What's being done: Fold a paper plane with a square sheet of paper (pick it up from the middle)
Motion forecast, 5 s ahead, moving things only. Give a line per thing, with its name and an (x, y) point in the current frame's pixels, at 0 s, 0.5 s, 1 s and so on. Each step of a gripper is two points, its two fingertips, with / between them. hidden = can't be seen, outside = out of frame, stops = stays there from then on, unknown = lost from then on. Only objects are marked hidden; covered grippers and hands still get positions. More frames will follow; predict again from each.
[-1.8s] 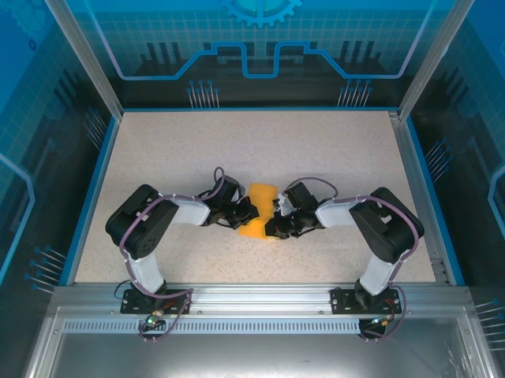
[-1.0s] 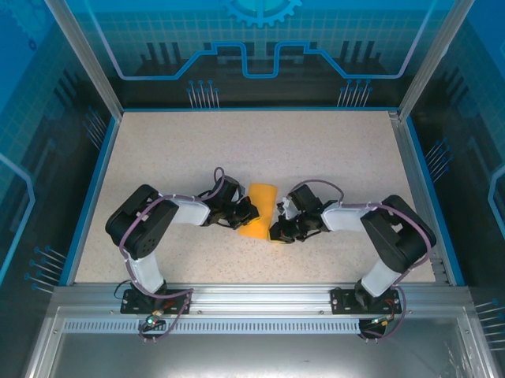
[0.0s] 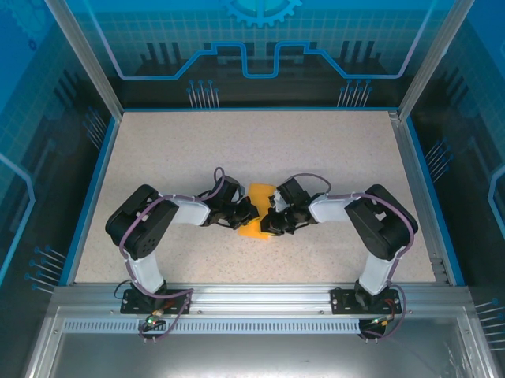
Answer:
robot's left gripper: (258, 217)/(258, 217) (257, 214)/(259, 213) (257, 221)/(257, 221) (254, 217)/(254, 217) (248, 209)/(248, 209) (242, 195)/(243, 195) (257, 213)/(257, 213) (256, 217)/(256, 217) stops
robot's right gripper: (261, 232)/(262, 232) (261, 232)/(261, 233) (261, 232)/(261, 233) (262, 233)/(262, 233) (262, 233)/(262, 233) (262, 233)/(262, 233) (262, 233)/(262, 233) (263, 228)/(263, 228) (261, 230)/(261, 230) (256, 224)/(256, 224) (257, 228)/(258, 229)

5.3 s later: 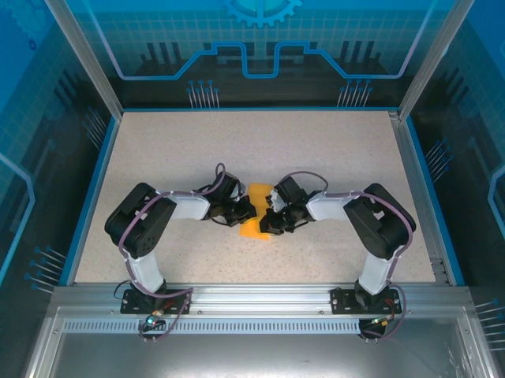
robot's right gripper: (261, 232)/(261, 232) (266, 239)/(267, 239) (268, 234)/(268, 235) (263, 230)/(263, 230) (273, 240)/(274, 240) (264, 230)/(265, 230) stops

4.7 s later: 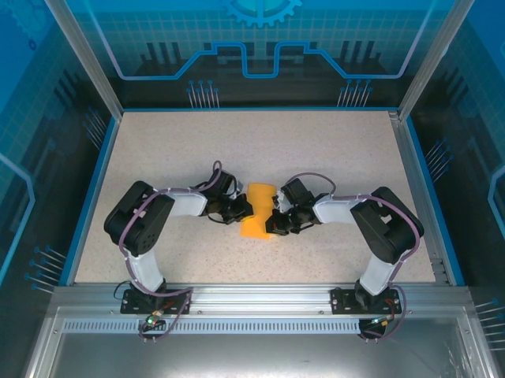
orange paper sheet: (259, 211) (259, 211) (259, 211) (259, 211) (259, 211) (259, 211) (258, 211) (258, 211) (258, 211) (257, 210) (268, 204)
robot's left gripper: (252, 215)/(252, 215) (243, 208)/(244, 207) (248, 201)/(249, 200) (252, 212)/(253, 212) (252, 212)/(252, 212) (252, 212)/(252, 212) (251, 212)/(252, 212) (251, 213)/(252, 212) (251, 213)/(252, 212) (250, 213)/(252, 212) (244, 202)/(246, 201)
robot's right gripper: (267, 233)/(267, 233) (267, 232)/(267, 232) (267, 232)/(267, 232) (266, 231)/(266, 231) (254, 224)/(254, 224) (261, 232)/(262, 233) (273, 235)/(276, 236) (269, 217)/(274, 219) (266, 215)/(271, 218) stops

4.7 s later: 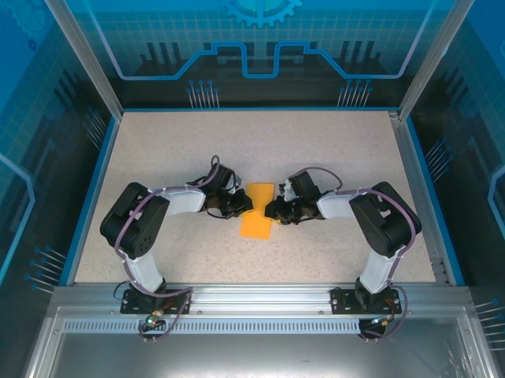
orange paper sheet: (257, 210) (274, 199) (292, 188) (301, 196) (280, 211) (272, 214) stops
robot's left gripper: (251, 211)/(252, 210) (234, 199)/(237, 197) (199, 200)/(210, 193) (191, 205)/(205, 196) (189, 206)/(203, 196) (194, 210)/(209, 200) (212, 208)/(227, 200) (217, 209)/(232, 201) (238, 203)/(247, 198) (260, 199)/(266, 196) (259, 204)/(266, 201)
robot's right gripper: (264, 216)/(268, 218) (267, 216)/(267, 216) (290, 191)/(290, 191) (304, 198)/(304, 198) (269, 219)/(273, 217) (265, 209)/(268, 209) (265, 214)/(267, 214) (268, 216)/(270, 217) (269, 213)/(274, 215) (287, 220)/(296, 224) (284, 226)/(292, 230)

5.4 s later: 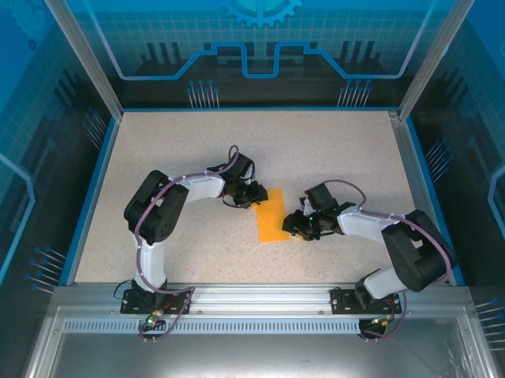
robot's right gripper: (284, 229)/(292, 233) (282, 230)/(289, 233) (282, 228)/(289, 232) (278, 225)/(284, 228) (281, 225)/(289, 228) (280, 226)/(288, 229) (275, 224)/(283, 227) (278, 228)/(288, 231) (281, 229)/(291, 232) (280, 228)/(289, 231) (269, 222)/(279, 226)

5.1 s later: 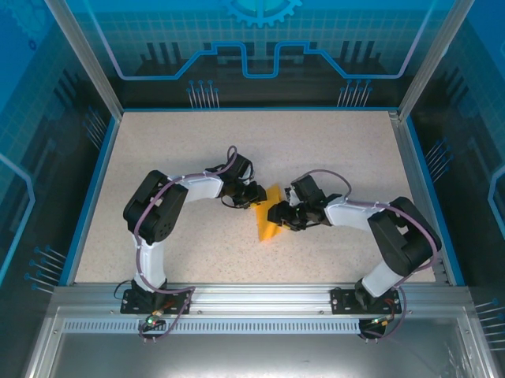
robot's left gripper: (259, 204)/(265, 202) (259, 204)/(265, 201) (257, 205)/(264, 202) (246, 204)/(256, 201) (259, 230)/(272, 236) (267, 237)/(280, 250) (274, 236)/(283, 246) (278, 237)/(278, 237) (272, 230)/(272, 230) (266, 225)/(266, 225) (263, 224)/(263, 224)
robot's right gripper: (268, 219)/(278, 224) (267, 207)/(278, 212) (273, 213)/(275, 214) (276, 217)/(276, 217) (273, 211)/(278, 215) (272, 211)/(276, 214) (273, 211)/(276, 214) (274, 210)/(278, 213) (281, 205)/(289, 211) (284, 202)/(287, 204) (277, 201)/(279, 202)

